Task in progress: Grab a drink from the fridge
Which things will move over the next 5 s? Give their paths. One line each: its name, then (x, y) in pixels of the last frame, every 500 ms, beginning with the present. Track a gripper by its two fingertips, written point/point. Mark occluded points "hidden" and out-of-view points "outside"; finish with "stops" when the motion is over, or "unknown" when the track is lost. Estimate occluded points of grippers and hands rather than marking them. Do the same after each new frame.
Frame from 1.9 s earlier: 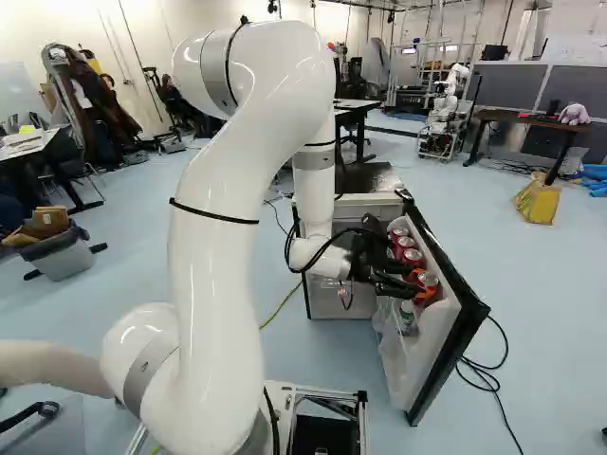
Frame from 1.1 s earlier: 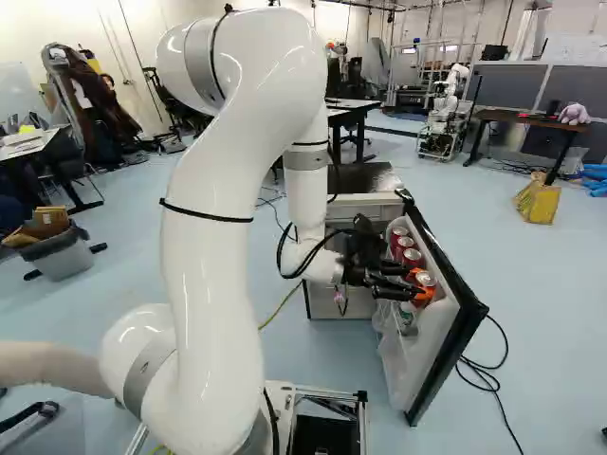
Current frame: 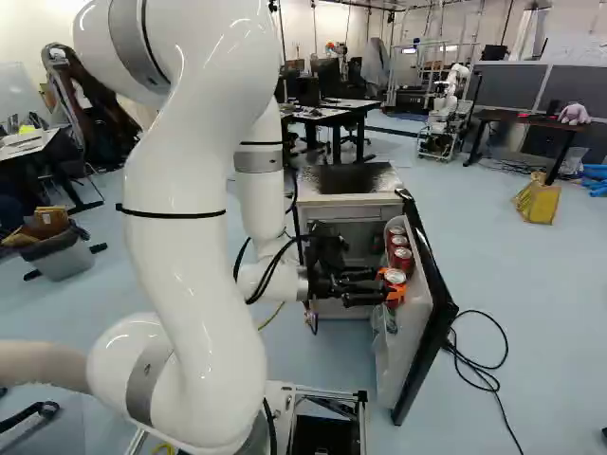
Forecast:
red soda can: (394, 287) (375, 277) (358, 264) (347, 251) (331, 241) (312, 232) (300, 225) (297, 219) (299, 209) (303, 199) (305, 193)
black gripper with orange fingertips: (403, 291)/(388, 270) (385, 279)/(368, 261) (368, 264)/(350, 250) (357, 250)/(339, 239) (341, 238)/(322, 229) (322, 228)/(304, 222) (311, 220)/(292, 217) (308, 215)/(288, 212) (309, 205)/(289, 202) (313, 196)/(292, 193) (316, 191)/(295, 188)

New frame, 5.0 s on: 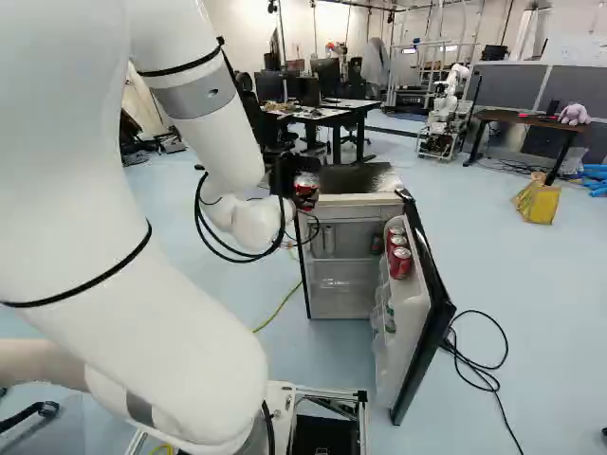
red soda can: (305, 193) (309, 189) (314, 186) (321, 182) stops
black gripper with orange fingertips: (316, 191)/(295, 188) (319, 186)/(298, 185) (324, 182)/(304, 181) (330, 178)/(311, 177) (334, 175)/(315, 174) (337, 176)/(313, 175) (339, 177)/(308, 176) (340, 178)/(302, 177) (342, 180)/(296, 178) (345, 181)/(295, 177) (357, 185)/(304, 174)

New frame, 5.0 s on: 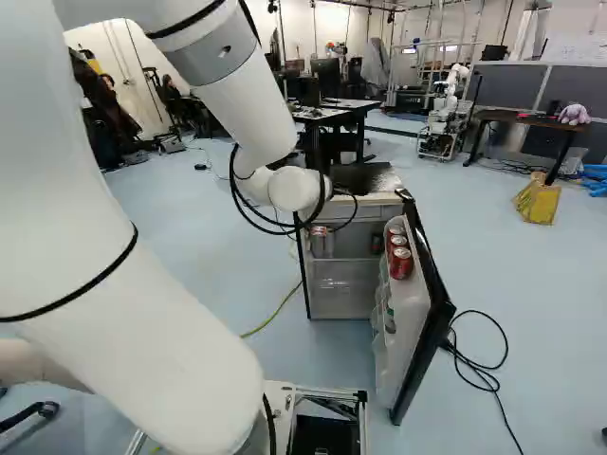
black gripper with orange fingertips: (357, 185)/(304, 174) (376, 195)/(324, 173) (393, 203)/(341, 177) (406, 212)/(356, 182) (417, 222)/(372, 189) (429, 232)/(387, 195) (432, 236)/(397, 191) (450, 239)/(414, 191) (471, 247)/(435, 198) (481, 262)/(447, 210) (475, 272)/(444, 222)

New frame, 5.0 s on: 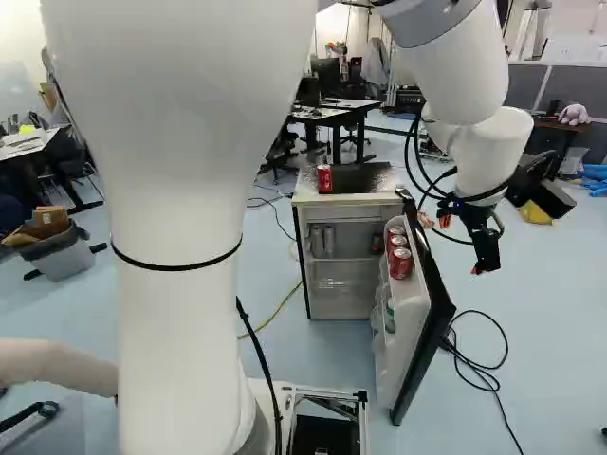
black mini fridge door: (411, 308) (411, 308) (411, 308) (408, 308) (392, 303) (372, 297) (361, 291) (355, 284) (352, 279) stops
black gripper with orange fingertips: (475, 272)/(444, 222) (470, 282)/(441, 233) (468, 287)/(439, 239) (459, 288)/(432, 240) (445, 288)/(419, 240) (431, 288)/(405, 241) (416, 288)/(391, 242) (397, 288)/(373, 243) (384, 290)/(355, 247) (375, 293)/(336, 255) (370, 288)/(322, 261)

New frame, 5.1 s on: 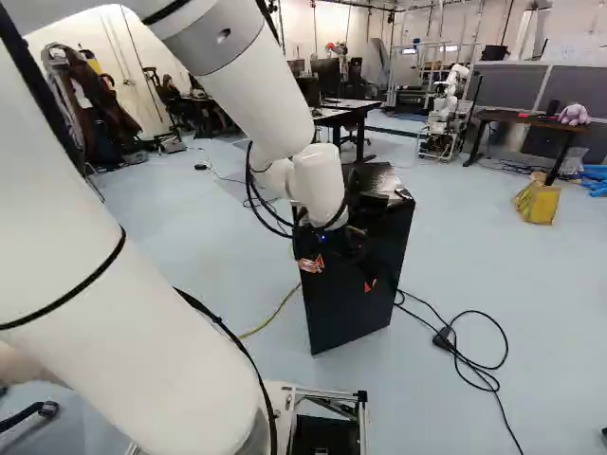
black gripper with orange fingertips: (369, 286)/(319, 263) (372, 280)/(321, 267) (376, 273)/(323, 271) (378, 266)/(325, 274) (374, 261)/(322, 270) (371, 254)/(321, 265) (368, 248)/(320, 259) (366, 244)/(320, 256) (366, 241)/(320, 254) (366, 239)/(321, 252) (366, 236)/(321, 249)

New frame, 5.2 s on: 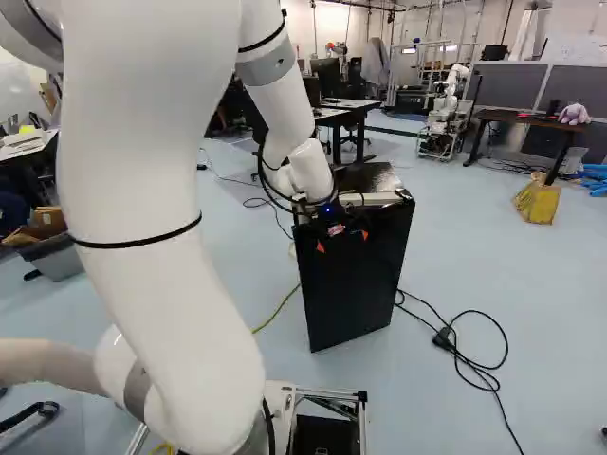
black mini fridge door: (351, 273) (351, 271) (351, 269) (351, 266) (351, 265) stops
black gripper with orange fingertips: (365, 235)/(321, 247) (364, 231)/(320, 244) (362, 227)/(320, 240) (361, 224)/(319, 236) (360, 220)/(319, 232) (359, 217)/(318, 229) (358, 216)/(318, 227) (358, 215)/(318, 226) (357, 215)/(317, 227) (355, 225)/(312, 235) (352, 238)/(306, 244)

